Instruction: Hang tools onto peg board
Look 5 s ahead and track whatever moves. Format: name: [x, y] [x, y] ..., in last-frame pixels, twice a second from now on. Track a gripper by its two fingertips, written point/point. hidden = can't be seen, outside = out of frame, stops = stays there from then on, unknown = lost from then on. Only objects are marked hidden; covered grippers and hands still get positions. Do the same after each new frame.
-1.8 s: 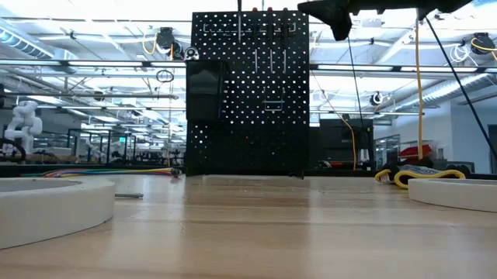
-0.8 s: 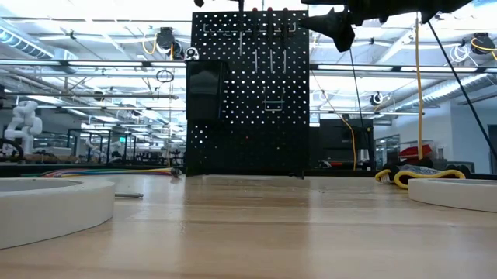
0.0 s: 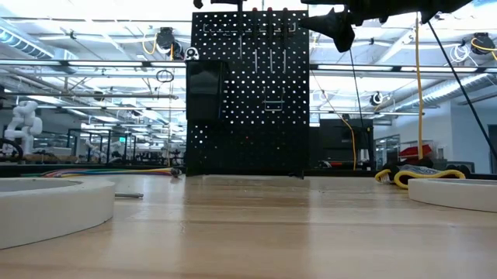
black screwdriver with red cap: [240, 29] [241, 39] stops
black screwdriver with red cap: [68, 192] [68, 192] [68, 192] [68, 192] [68, 192] [68, 192] [68, 192] [85, 191] [148, 122] [175, 68] [204, 56]
robot's left gripper: [240, 1]/outside outside outside [133, 28]/[125, 12] [90, 96]/[73, 82] [45, 161]/[19, 159] [34, 194]/[9, 199] [73, 207]/[71, 207] [152, 125]/[151, 125] [175, 65]/[175, 63] [209, 60]/[209, 58]
robot's right gripper: [300, 2]/[299, 24] [300, 2]/[299, 24] [294, 1]/[293, 25] [272, 29]/[271, 53] [266, 58]/[263, 77] [266, 64]/[264, 79] [266, 64]/[264, 79] [263, 67]/[264, 80] [253, 42]/[255, 59] [261, 31]/[258, 58] [263, 17]/[253, 37]

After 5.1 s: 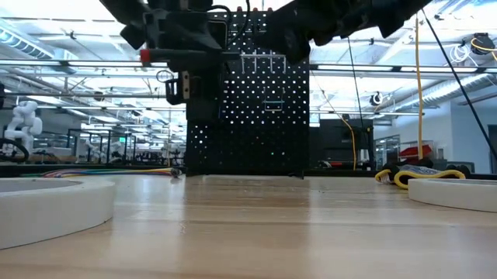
black screwdriver with red cap: [210, 56] [219, 57] [219, 53] [220, 49] [221, 50] [252, 50] hidden hidden hidden hidden hidden
robot's left gripper: [217, 58]/[217, 55] [226, 58]/[226, 56] [224, 55]/[225, 53] [229, 48]/[229, 46] [230, 54]/[230, 49] [230, 63]/[225, 34] outside outside outside outside outside
robot's right gripper: [264, 20]/[254, 40] [271, 38]/[261, 55] [270, 50]/[265, 58] [268, 53]/[266, 55] [269, 55]/[269, 55] [309, 51]/[309, 51] [321, 35]/[320, 36] outside outside outside outside

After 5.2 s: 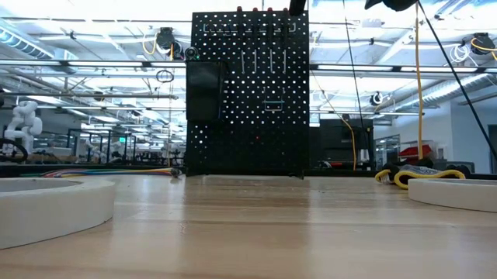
black screwdriver with red cap: hidden hidden [229, 1] [228, 4] [227, 11] [226, 18] [226, 24] [226, 30] [226, 34] [226, 38] [226, 40]
robot's left gripper: outside outside outside outside outside [223, 4]/[224, 2] [227, 14]/[229, 12] [226, 18]/[231, 14] [218, 8]/[223, 4] [177, 8]/[180, 2] [175, 71]/[177, 64]
robot's right gripper: outside outside outside outside outside/[290, 11] outside/[290, 13] outside/[290, 13] outside/[290, 14] outside/[290, 14] outside/[291, 17] [291, 9]/[293, 25]

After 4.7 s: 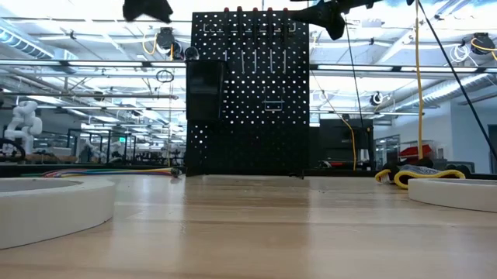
roll of white masking tape: [471, 195] [471, 195] [471, 195] [471, 195] [471, 195] [473, 183] [480, 192] [481, 195] [465, 185] [382, 139] [304, 113]
robot's left gripper: [170, 23]/[171, 16] [171, 91]/[172, 83] [153, 130]/[150, 122] [145, 126]/[139, 117] [147, 126]/[141, 119] [149, 125]/[143, 119] [150, 125]/[145, 119] [154, 125]/[149, 119] [156, 124]/[152, 119] [190, 104]/[193, 97] [201, 116]/[207, 107]
robot's right gripper: outside/[291, 17] [299, 26]/[301, 42] [367, 65]/[361, 82] [433, 111]/[417, 126] [461, 171]/[426, 175] [442, 177]/[415, 176] [448, 159]/[420, 160] [463, 182]/[432, 179] [465, 198]/[448, 196] [348, 134]/[346, 133] [301, 106]/[302, 103]

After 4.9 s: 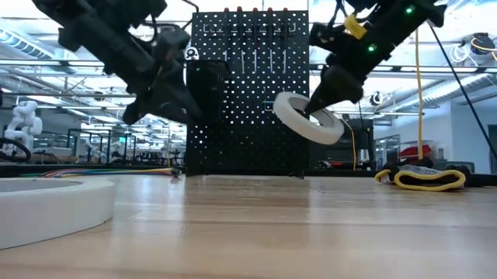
roll of white masking tape: [308, 118] [288, 96] [278, 86] [283, 95] [286, 99] [283, 95] [281, 90] [279, 78] [279, 53] [278, 28] [277, 47]
robot's left gripper: [193, 122]/[200, 114] [240, 59]/[243, 43] [244, 79]/[251, 56] [256, 83]/[268, 58] [267, 96]/[279, 72] [265, 106]/[274, 91] [261, 110]/[265, 104] [253, 48]/[254, 42] [253, 25]/[253, 19] [253, 25]/[253, 20] [246, 51]/[247, 37]
robot's right gripper: [308, 110]/[309, 108] [282, 83]/[285, 83] [281, 84]/[284, 84] [285, 93]/[287, 93] [295, 105]/[297, 105] [294, 105]/[296, 105] [290, 89]/[293, 94] [339, 15]/[335, 36] outside/[308, 20] [303, 11]/[301, 26] [304, 33]/[304, 38]

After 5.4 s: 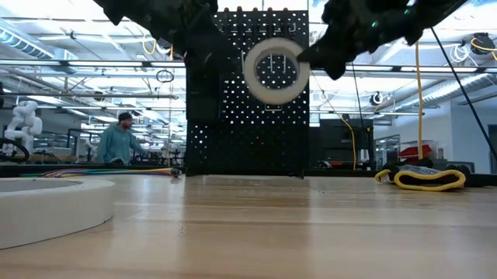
roll of white masking tape: [276, 71] [275, 96] [275, 108] [274, 109] stops
robot's left gripper: [236, 69]/[237, 55] [235, 72]/[238, 58] [235, 72]/[239, 58] [234, 72]/[238, 58] [229, 79]/[232, 65] [228, 80]/[231, 66] [228, 80]/[231, 65] [231, 77]/[234, 62] stops
robot's right gripper: [298, 57]/[297, 61] [292, 84]/[293, 86] [292, 99]/[292, 101] [291, 98]/[296, 106] [302, 67]/[307, 77] [301, 52]/[302, 63] [284, 64]/[284, 64] [275, 73]/[275, 73] [274, 81]/[274, 81] [277, 88]/[277, 88] [278, 93]/[278, 93]

